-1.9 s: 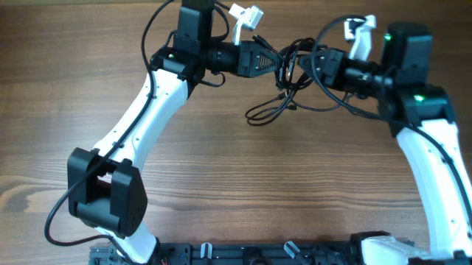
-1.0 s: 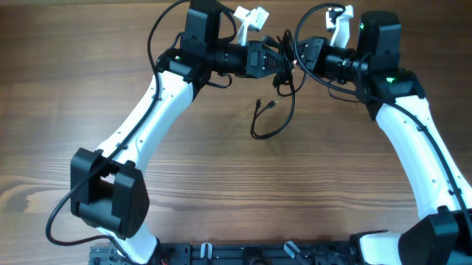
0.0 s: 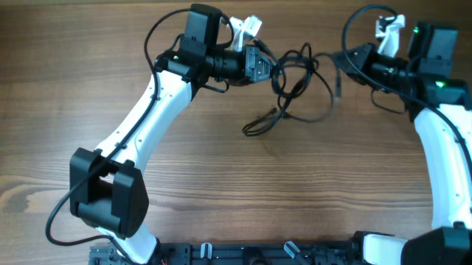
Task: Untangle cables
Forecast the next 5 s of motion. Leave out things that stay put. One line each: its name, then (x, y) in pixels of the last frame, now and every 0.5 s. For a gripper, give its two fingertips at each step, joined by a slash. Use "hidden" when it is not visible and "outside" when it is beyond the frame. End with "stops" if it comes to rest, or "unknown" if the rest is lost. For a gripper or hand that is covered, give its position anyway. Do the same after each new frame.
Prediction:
tangled black cables: (292, 88) (268, 102) (279, 96) (279, 87) (280, 86) (278, 81) (279, 81) (286, 87) (279, 88) (271, 97) (255, 101)
robot's left gripper: (279, 72)/(279, 72) (268, 82)/(268, 82) (275, 72)/(275, 72) (270, 58)/(270, 58) (271, 59)/(271, 58) (265, 60)/(265, 60) (265, 60)/(265, 60) (254, 64)/(254, 64) (244, 65)/(244, 65) (237, 69)/(237, 69) (233, 70)/(233, 70)
robot's right gripper: (335, 57)/(335, 58) (363, 57)/(363, 57) (296, 80)/(304, 78) (300, 84)/(309, 83) (300, 81)/(312, 79) (303, 82)/(319, 85) (303, 76)/(305, 78) (352, 93)/(352, 93) (346, 93)/(347, 93) (364, 104)/(364, 104) (352, 96)/(364, 102)

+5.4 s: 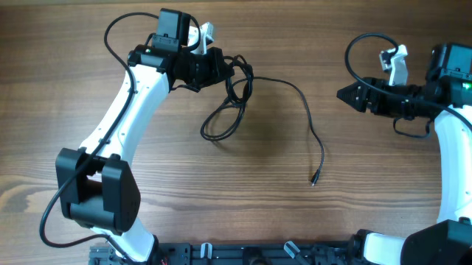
tangled black cables: (242, 103) (242, 103) (259, 98) (278, 93) (286, 96) (288, 100) (285, 99) (286, 104) (289, 110) (288, 112) (277, 125)
robot's left gripper: (233, 73)/(233, 73) (232, 74)/(232, 74) (239, 71)/(239, 71) (266, 58)/(266, 58) (278, 63)/(278, 63) (278, 63)/(278, 63) (279, 62)/(279, 62) (271, 54)/(271, 54) (275, 58)/(275, 58) (275, 58)/(275, 58) (252, 82)/(252, 82)
robot's right gripper: (338, 94)/(356, 98) (336, 93)/(353, 96) (314, 88)/(332, 88) (301, 62)/(315, 61) (304, 62)/(316, 64) (300, 66)/(313, 67) (298, 67)/(301, 68) (302, 74)/(316, 70) (280, 90)/(296, 78) (285, 88)/(292, 82) (291, 87)/(291, 87)

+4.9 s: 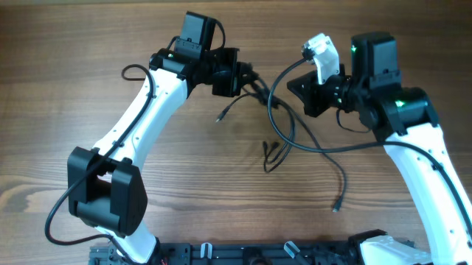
tangled black cables: (282, 125) (249, 127) (236, 127) (238, 127) (245, 127) (255, 126) (270, 125) (271, 123) (267, 121) (275, 118) (283, 115)
robot's left gripper: (256, 78)/(256, 78) (234, 88)/(234, 88) (221, 89)/(222, 88) (224, 90)/(224, 90) (226, 89)/(226, 89) (244, 90)/(244, 90) (251, 92)/(251, 91) (243, 90)/(243, 90) (240, 89)/(240, 89) (241, 89)/(241, 89) (254, 74)/(254, 74)
robot's right gripper: (290, 85)/(290, 85) (289, 90)/(289, 90) (309, 71)/(309, 71) (362, 61)/(362, 61) (352, 84)/(352, 84) (296, 89)/(311, 84) (293, 90)/(309, 85) (292, 90)/(308, 85) (292, 92)/(309, 87) (292, 90)/(309, 86) (279, 77)/(291, 81)

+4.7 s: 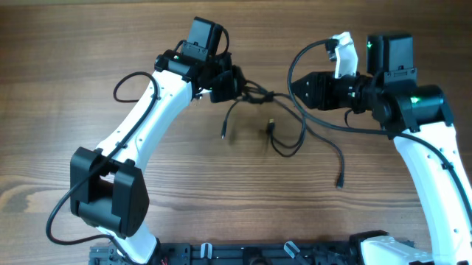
tangled black cables: (280, 116) (285, 113) (291, 110) (279, 94) (268, 78) (261, 86) (254, 103) (247, 114) (246, 116) (253, 111) (264, 103)
robot's left gripper: (246, 83)/(246, 82) (255, 74)/(255, 74) (255, 74)/(255, 74) (255, 74)/(255, 74) (256, 74)/(256, 74) (262, 77)/(262, 77) (247, 97)/(247, 96) (229, 106)/(229, 106) (235, 103)/(235, 103) (251, 101)/(251, 101) (257, 93)/(258, 93)
robot's right gripper: (292, 86)/(308, 85) (264, 80)/(274, 86) (264, 82)/(272, 88) (265, 79)/(266, 79) (267, 69)/(271, 71) (270, 70)/(270, 70) (289, 83)/(290, 83) (333, 90)/(333, 90) (320, 86)/(325, 87) (315, 84)/(328, 87) (314, 85)/(329, 86)

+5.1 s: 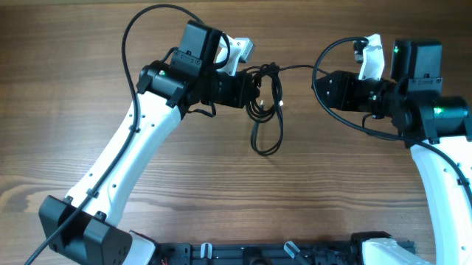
tangled black cables: (266, 102) (265, 102) (263, 103) (263, 103) (265, 99) (276, 88) (291, 87) (297, 101) (299, 100) (300, 104) (301, 109)
robot's left gripper: (257, 93)/(258, 93) (257, 93)/(258, 93) (258, 93)/(258, 93) (258, 92)/(258, 92) (258, 92)/(258, 92) (272, 73)/(272, 73) (282, 72)/(282, 72) (286, 75)/(286, 75) (262, 78)/(262, 78) (235, 74)/(235, 74) (235, 72)/(243, 71)
robot's right gripper: (314, 85)/(329, 86) (314, 85)/(329, 87) (314, 86)/(329, 88) (313, 86)/(329, 88) (313, 85)/(330, 87) (303, 75)/(328, 77) (296, 66)/(315, 64) (285, 70)/(293, 67) (310, 71)/(311, 71) (321, 88)/(322, 87) (339, 87)/(340, 87)

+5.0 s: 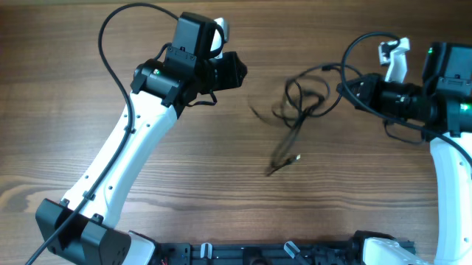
tangled black cables: (301, 109) (297, 119) (300, 130) (305, 135) (300, 128) (299, 126) (285, 110) (296, 102) (240, 144) (232, 155) (232, 152)
robot's left gripper: (235, 72)/(243, 71) (254, 74)/(273, 74) (293, 82)/(306, 85) (299, 86)/(299, 86) (275, 89)/(275, 89) (261, 84)/(261, 84) (230, 58)/(230, 58) (207, 63)/(207, 63) (211, 89)/(214, 88) (213, 80)/(246, 81) (222, 137)/(243, 134)
robot's right gripper: (339, 87)/(340, 87) (327, 93)/(327, 93) (326, 96)/(326, 96) (324, 98)/(324, 98) (354, 108)/(354, 108) (357, 112)/(357, 112) (366, 93)/(367, 93) (396, 89)/(397, 90) (373, 92)/(381, 98) (369, 86)/(387, 99) (368, 85)/(388, 99)

